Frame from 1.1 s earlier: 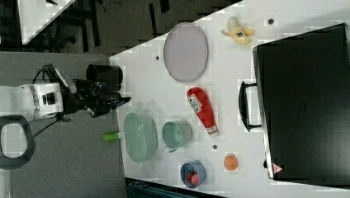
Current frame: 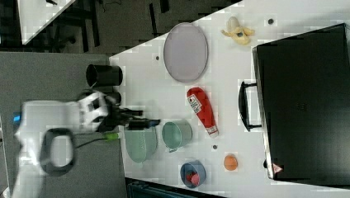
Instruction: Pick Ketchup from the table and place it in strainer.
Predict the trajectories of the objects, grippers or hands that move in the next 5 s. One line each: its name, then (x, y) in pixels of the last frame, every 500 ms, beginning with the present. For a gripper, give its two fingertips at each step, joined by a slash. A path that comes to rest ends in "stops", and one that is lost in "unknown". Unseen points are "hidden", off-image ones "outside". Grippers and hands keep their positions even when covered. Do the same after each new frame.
red ketchup bottle: (202, 110) (202, 110) (202, 110) (202, 110) (202, 110) (186, 110) (165, 110) (129, 116) (122, 134) (129, 135) (135, 137)
black robot gripper: (160, 121)/(143, 113) (177, 119)/(162, 112) (194, 116)/(181, 111) (211, 113)/(200, 110) (214, 113)/(207, 112) (198, 112)/(190, 111) (176, 113)/(168, 111) (141, 120)/(134, 118) (131, 138)/(124, 135) (135, 140)/(130, 138) (140, 142)/(135, 140)

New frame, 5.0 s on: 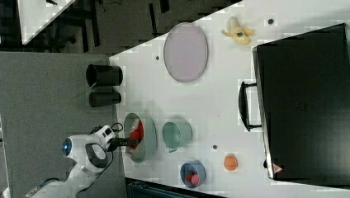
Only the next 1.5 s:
black robot gripper: (140, 142)/(135, 140) (137, 137)/(126, 134) (131, 130)/(118, 128) (125, 122)/(111, 122)

